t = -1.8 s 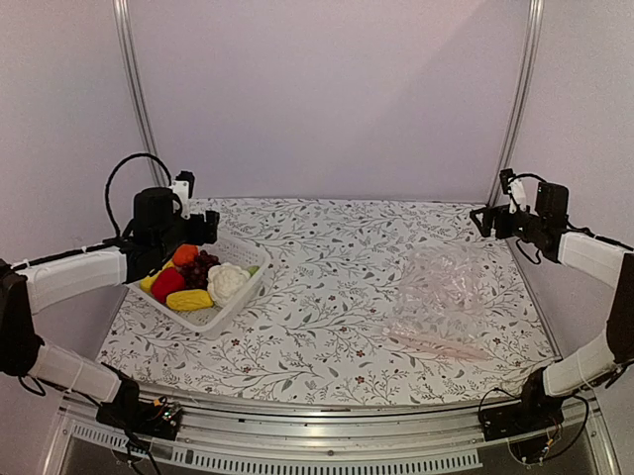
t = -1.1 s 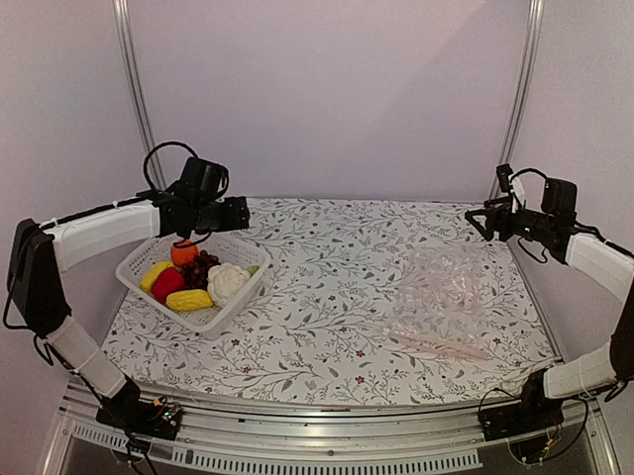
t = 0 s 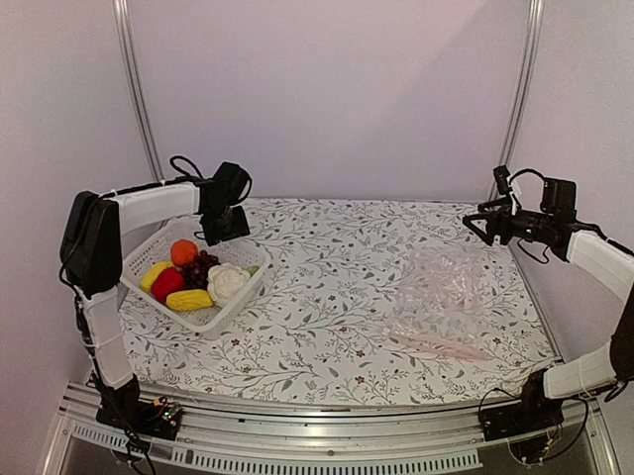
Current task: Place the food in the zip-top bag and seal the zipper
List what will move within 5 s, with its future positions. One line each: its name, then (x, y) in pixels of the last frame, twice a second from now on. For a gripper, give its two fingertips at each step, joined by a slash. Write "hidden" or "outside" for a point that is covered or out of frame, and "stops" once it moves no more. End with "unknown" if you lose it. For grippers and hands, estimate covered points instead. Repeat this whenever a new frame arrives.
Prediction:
white plastic basket: (197, 277) (218, 273) (255, 271) (265, 271) (265, 271) (267, 269) (271, 268) stops
clear zip-top bag: (439, 301) (439, 301) (439, 301) (439, 301) (439, 301) (439, 301) (439, 301) (439, 298) (438, 290) (431, 274) (416, 253)
orange toy pumpkin: (184, 253) (215, 245) hidden (282, 244) (282, 244) (289, 243) (295, 243) (297, 243) (297, 243) (297, 243) hidden
yellow toy corn cob: (189, 300) (204, 293) (238, 289) (247, 288) (247, 288) (250, 284) (254, 283) stops
yellow toy squash: (157, 276) (181, 262) hidden (247, 248) (247, 248) (252, 246) (258, 244) (261, 243) (261, 243) (261, 243) hidden
red toy pepper: (167, 284) (188, 273) (233, 265) (244, 263) (244, 263) (249, 260) (255, 259) stops
dark purple toy grapes: (199, 270) (222, 264) (268, 266) (279, 267) (279, 267) (285, 265) (290, 265) stops
white toy cauliflower: (229, 284) (244, 286) (276, 293) (284, 295) (284, 295) (287, 294) stops
robot's left gripper: (221, 240)/(242, 234) (254, 246)/(267, 244) (310, 272)/(325, 273) (224, 240)/(256, 238) (202, 279)/(218, 276) (213, 272)/(220, 271) (209, 251)/(234, 250) (200, 224)/(228, 222) (214, 213)/(243, 210) (235, 201)/(265, 199) (328, 222)/(361, 222)
robot's right gripper: (464, 220)/(478, 208) (463, 221)/(477, 209) (461, 224)/(475, 214) (461, 225)/(474, 215) (460, 225)/(473, 216) (444, 252)/(453, 236) (442, 340)/(447, 311) (439, 347)/(443, 320) (440, 340)/(445, 314) (447, 284)/(447, 284) (428, 227)/(428, 227)

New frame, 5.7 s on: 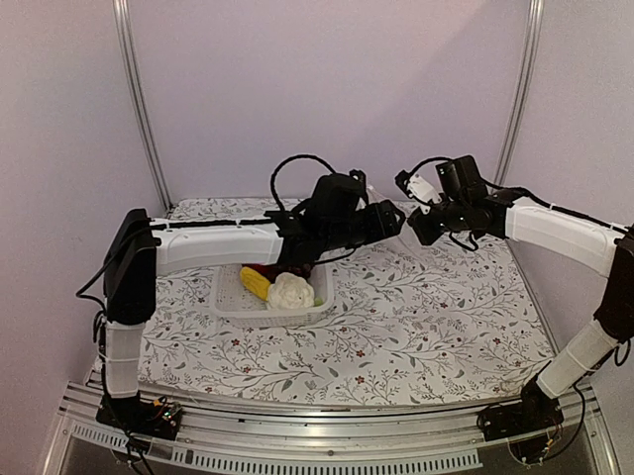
clear zip-top bag: (396, 226) (399, 226) (413, 220) (437, 204) (427, 226) (421, 231) (419, 234) (419, 234) (419, 234) (419, 234) (412, 226)
orange toy pumpkin: hidden hidden hidden (297, 243) (297, 243) (297, 243) (297, 243) (297, 243) (296, 243) (294, 240) (338, 219)
robot's left gripper: (377, 227)/(403, 217) (368, 242)/(381, 235) (377, 226)/(395, 220) (329, 220)/(368, 226) (245, 257)/(282, 259) (241, 247)/(276, 248) (248, 236)/(281, 240) (276, 226)/(307, 230) (283, 239)/(311, 243) (285, 237)/(308, 240) (311, 195)/(336, 199)
robot's right gripper: (410, 222)/(410, 222) (411, 219)/(411, 219) (430, 209)/(430, 209) (463, 191)/(463, 191) (436, 226)/(436, 225) (429, 233)/(430, 233) (427, 233)/(427, 233) (427, 234)/(427, 233) (427, 234)/(427, 233) (427, 234)/(427, 233) (425, 218)/(426, 218)

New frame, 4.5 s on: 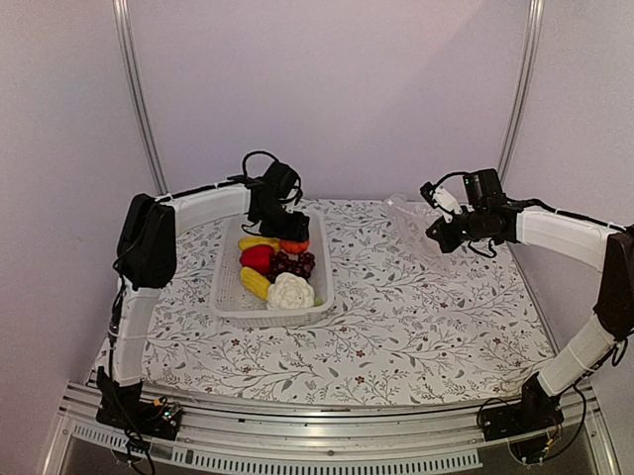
clear zip-top bag: (419, 234) (411, 226) (404, 218) (406, 219) (414, 220) (417, 216) (433, 207) (430, 211) (429, 214) (429, 212) (431, 209)
orange toy pumpkin: (294, 239) (341, 218) (388, 197) (393, 198) (405, 222) (421, 238) (435, 244) stops
yellow toy corn cob: (256, 283) (256, 283) (256, 283) (256, 283) (256, 283) (256, 283) (256, 283) (256, 283) (256, 284) (264, 276) (268, 219)
yellow toy squash: (260, 244) hidden hidden hidden hidden hidden (262, 244) (262, 244) (263, 245) (273, 240) (273, 240)
robot's left gripper: (284, 236)/(307, 239) (317, 196)/(343, 200) (375, 193)/(396, 194) (382, 200)/(404, 199) (374, 199)/(404, 196) (373, 178)/(407, 178) (303, 226)/(341, 233) (238, 267)/(267, 259) (246, 285)/(270, 272) (253, 276)/(268, 268) (256, 210)/(268, 205)
robot's right gripper: (427, 233)/(427, 233) (424, 217)/(424, 217) (411, 209)/(411, 209) (409, 210)/(409, 210) (411, 202)/(411, 202) (420, 197)/(420, 197) (445, 186)/(445, 186) (445, 197)/(445, 197) (440, 208)/(441, 208) (441, 204)/(441, 204) (447, 195)/(447, 195)

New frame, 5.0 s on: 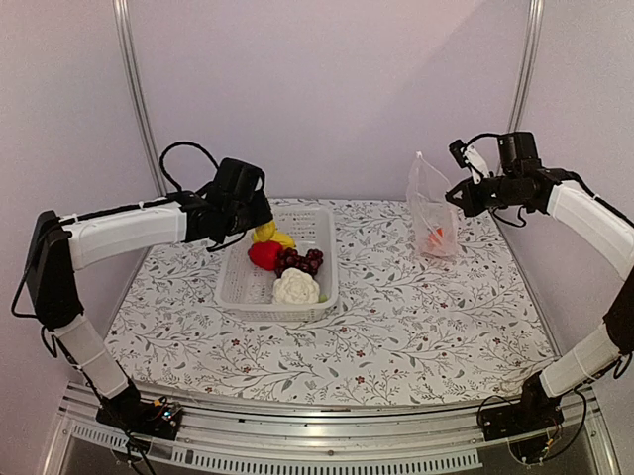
clear zip-top bag: (432, 209) (420, 207) (402, 220) (401, 224) (437, 193) (431, 226) (419, 234) (416, 241) stops
orange toy pumpkin: (434, 238) (419, 249) (394, 254) (394, 261) (422, 240) (437, 237) (439, 240) (433, 240) stops
yellow toy corn cob: (263, 224) (351, 148) (415, 150) (416, 183) (417, 248) (446, 250) (444, 257) (439, 257) stops
robot's left gripper: (253, 214)/(265, 209) (340, 141)/(355, 143) (405, 145)/(421, 152) (404, 157)/(436, 172) (377, 149)/(424, 169) (345, 191)/(389, 206) (280, 232)/(318, 233) (246, 225)/(278, 220) (256, 231)/(291, 230) (255, 237)/(287, 230) (274, 241)/(301, 234)
robot's right gripper: (446, 198)/(446, 198) (438, 185)/(438, 185) (421, 181)/(422, 181) (421, 186)/(421, 186) (460, 153)/(461, 153) (427, 212)/(427, 212) (418, 213)/(418, 213) (415, 222)/(415, 222) stops

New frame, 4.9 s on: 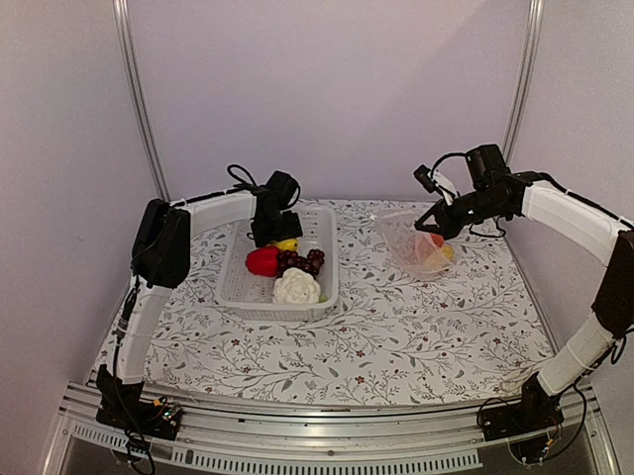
clear zip-top bag: (416, 241) (416, 241) (416, 241) (416, 241) (416, 241) (416, 241) (416, 241) (418, 226) (436, 200) (458, 209) (445, 236)
orange toy pumpkin: (430, 242) (429, 243) (429, 243) (429, 243) (429, 243) (429, 243) (429, 243) (424, 241) (421, 245) (465, 230) (453, 241)
yellow toy corn cob: (438, 257) (438, 257) (438, 257) (438, 257) (438, 257) (438, 257) (438, 257) (431, 256) (432, 259) (469, 246) (474, 247)
yellow toy squash: (281, 241) (293, 241) (296, 242) (299, 242) (301, 242) (302, 243) (301, 242) (298, 223) (303, 197) (312, 197) (339, 199)
robot's left gripper: (268, 243)/(295, 235) (283, 233)/(317, 228) (280, 240)/(307, 234) (288, 243)/(307, 236) (290, 231)/(310, 224) (285, 236)/(311, 230) (294, 251)/(313, 247) (286, 225)/(306, 221) (291, 208)/(313, 209) (296, 208)/(318, 210) (335, 211)/(355, 215)
robot's right gripper: (417, 226)/(417, 226) (417, 226)/(417, 226) (417, 226)/(417, 226) (418, 225)/(418, 225) (418, 225)/(418, 225) (418, 226)/(418, 226) (418, 226)/(418, 226) (423, 217)/(423, 216) (469, 162)/(469, 162) (478, 169)/(479, 169) (436, 229)/(438, 227)

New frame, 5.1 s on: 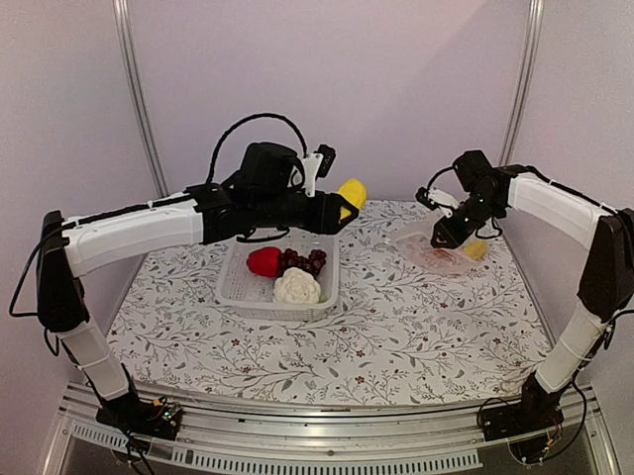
clear zip-top bag: (439, 245) (421, 266) (419, 264) (420, 256) (423, 225) (410, 219) (405, 222) (401, 235) (404, 234) (407, 240) (406, 240)
orange toy pumpkin: (443, 248) (438, 240) (434, 237) (437, 234) (435, 232) (412, 242) (404, 244) (398, 252) (396, 250) (415, 260) (419, 261)
yellow toy corn cob: (472, 249) hidden hidden hidden (450, 247) (428, 257) (417, 260) (412, 266) (412, 265) (418, 280) (420, 281)
yellow toy squash: (348, 200) (346, 208) (345, 213) (343, 215) (342, 216) (349, 202) (362, 192) (394, 214) (401, 226) (382, 213) (407, 254)
robot's left gripper: (336, 210)/(356, 214) (336, 218)/(356, 222) (334, 222)/(354, 226) (333, 225)/(353, 228) (331, 226)/(351, 229) (334, 218)/(355, 221) (349, 203)/(371, 207) (379, 223)/(399, 228) (388, 232)/(409, 234) (366, 217)/(386, 208) (366, 202)/(390, 189)
robot's right gripper: (434, 245)/(440, 239) (439, 273)/(448, 261) (426, 283)/(436, 266) (436, 261)/(437, 259) (436, 209)/(436, 209) (433, 184)/(434, 184) (421, 193)/(421, 193) (407, 206)/(407, 206) (410, 208)/(410, 208) (412, 208)/(412, 208) (415, 203)/(415, 202)

